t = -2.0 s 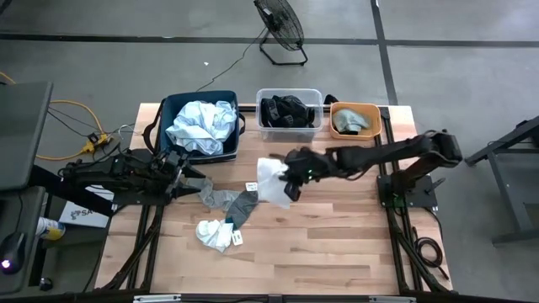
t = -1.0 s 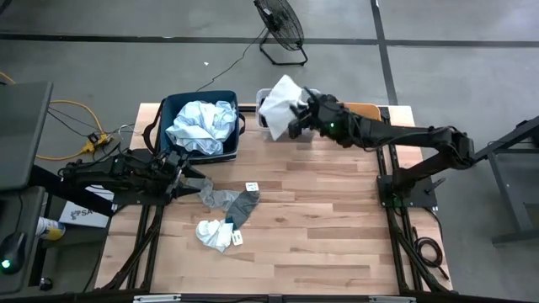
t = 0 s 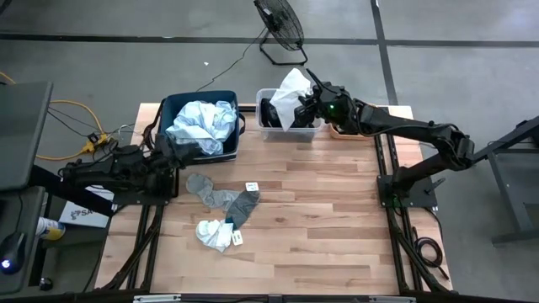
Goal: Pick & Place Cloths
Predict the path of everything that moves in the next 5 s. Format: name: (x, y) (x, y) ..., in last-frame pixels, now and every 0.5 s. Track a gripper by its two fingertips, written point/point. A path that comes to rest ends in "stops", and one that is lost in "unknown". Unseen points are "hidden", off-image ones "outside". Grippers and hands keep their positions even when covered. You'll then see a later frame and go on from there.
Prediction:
white cloth: (291, 98) (291, 98) (292, 99) (295, 97) (294, 98) (285, 108) stops
robot's left gripper: (203, 149)/(200, 144) (206, 163)/(206, 174) stops
robot's right gripper: (300, 97)/(301, 97) (300, 98)/(301, 97) (299, 98)/(300, 98) (304, 95)/(306, 95) (303, 93)/(304, 92) (287, 114)/(288, 114) (289, 120)/(291, 120) (284, 119)/(290, 117) (280, 115)/(293, 111) (278, 138)/(288, 127) (288, 160)/(296, 147)

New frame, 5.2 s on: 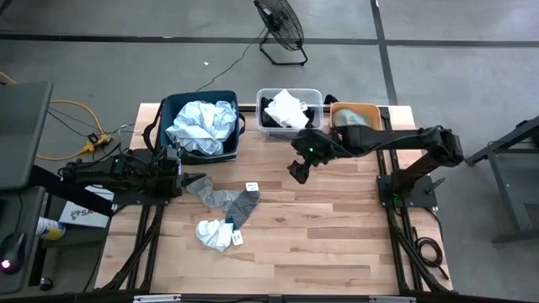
light gray sock: (211, 193) (211, 193) (211, 193) (211, 193) (211, 193) (212, 193) (214, 193) (218, 194) (235, 191) (255, 175) (269, 170)
dark gray sock with blue toe: (242, 209) (242, 209) (242, 209) (242, 209) (242, 209) (242, 209) (242, 209) (243, 209) (250, 211) stops
robot's left gripper: (205, 160)/(206, 174) (205, 160)/(206, 173) (206, 166)/(205, 178) (212, 180)/(213, 189) (205, 195)/(213, 201) (198, 186)/(208, 196) (200, 190)/(211, 199) (205, 195)/(208, 197) (227, 195)/(227, 195) (250, 176)/(250, 176) (265, 171)/(265, 172)
robot's right gripper: (288, 167)/(297, 154) (289, 177)/(298, 163) (295, 186)/(303, 172) (311, 194)/(319, 179) (319, 196)/(327, 180) (320, 195)/(326, 178) (319, 192)/(325, 175) (319, 191)/(325, 174) (312, 193)/(318, 176) (284, 191)/(289, 172) (271, 176)/(275, 156)

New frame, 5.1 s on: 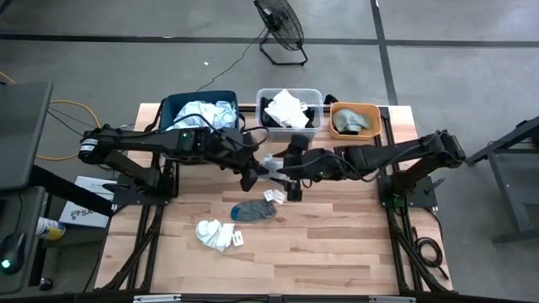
light gray sock: (272, 169) (275, 169) (277, 169) (278, 169) (302, 157) (350, 119) (356, 116) (357, 116) (352, 121) stops
robot's left gripper: (268, 171)/(268, 171) (274, 171)/(274, 172) (274, 171)/(274, 172) (273, 169)/(275, 175) (266, 152)/(270, 167) (259, 131)/(265, 148) (258, 126)/(263, 146) (254, 119)/(261, 138) (241, 117)/(247, 135) (234, 106)/(241, 124) (234, 106)/(240, 124)
robot's right gripper: (271, 178)/(274, 158) (271, 178)/(273, 159) (272, 170)/(272, 169) (275, 170)/(275, 170) (298, 157)/(298, 156) (333, 116)/(333, 116) (358, 91)/(358, 91) (359, 91)/(359, 91) (352, 105)/(352, 105) (351, 119)/(351, 119) (360, 117)/(360, 117)

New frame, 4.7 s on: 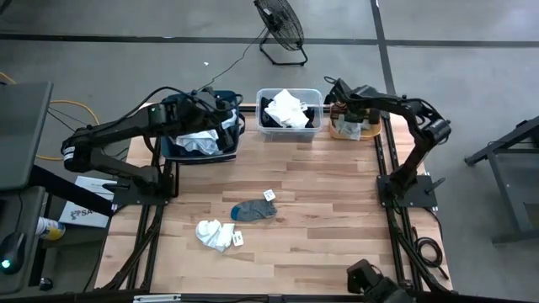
robot's left gripper: (234, 106)/(240, 124) (234, 107)/(240, 124) (234, 106)/(240, 124) (234, 107)/(241, 125) (236, 107)/(242, 125) (235, 108)/(242, 125) (235, 109)/(241, 127) (234, 111)/(240, 128) (234, 110)/(240, 128) (228, 118)/(234, 135) (218, 153)/(221, 168)
robot's right gripper: (355, 119)/(355, 119) (357, 114)/(358, 114) (350, 114)/(357, 116) (353, 105)/(364, 108) (352, 121)/(356, 122) (354, 130)/(354, 130) (345, 120)/(345, 120) (341, 122)/(341, 122) (339, 114)/(343, 115) (334, 115)/(344, 116) (328, 132)/(337, 129)

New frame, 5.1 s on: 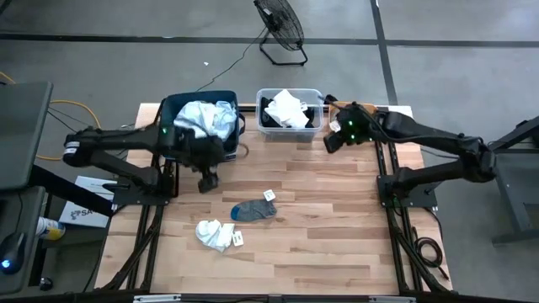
white sock: (216, 235) (216, 235) (216, 235) (216, 235) (216, 235) (216, 235) (219, 233) hidden (282, 207) (294, 211) (300, 208)
robot's left gripper: (215, 164)/(219, 179) (204, 194)/(214, 205) (203, 218)/(216, 227) (211, 230)/(224, 238) (209, 232)/(222, 240) (210, 234)/(217, 239) (223, 234)/(223, 234) (250, 221)/(250, 221) (277, 210)/(277, 210) (294, 215)/(294, 215) (300, 212)/(300, 213)
robot's right gripper: (325, 139)/(334, 135) (324, 158)/(332, 151) (326, 164)/(334, 157) (327, 165)/(334, 158) (327, 165)/(335, 158) (327, 165)/(335, 158) (327, 165)/(335, 158) (317, 182)/(321, 172) (310, 198)/(308, 184) (307, 203)/(304, 190) (311, 214)/(307, 201)

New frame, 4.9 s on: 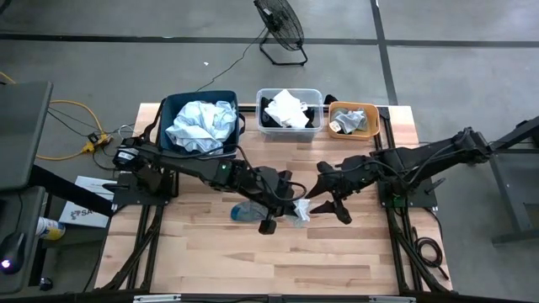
white sock: (298, 211) (304, 198) (307, 191) (309, 189) (313, 180) (318, 168) (336, 131) (346, 120) (350, 123) (354, 124) (354, 124)
robot's left gripper: (299, 215)/(299, 216) (306, 197)/(306, 198) (309, 185)/(309, 186) (312, 185)/(312, 186) (312, 182)/(312, 186) (289, 154)/(294, 173) (264, 136)/(271, 155) (262, 125)/(267, 142) (260, 117)/(264, 134) (256, 118)/(258, 135) (255, 118)/(257, 135)
robot's right gripper: (310, 212)/(306, 199) (309, 211)/(305, 199) (305, 205)/(303, 192) (303, 200)/(303, 192) (303, 195)/(303, 193) (313, 172)/(314, 171) (338, 136)/(339, 135) (358, 120)/(360, 120) (360, 118)/(362, 118) (362, 126)/(363, 126) (362, 132)/(369, 131)

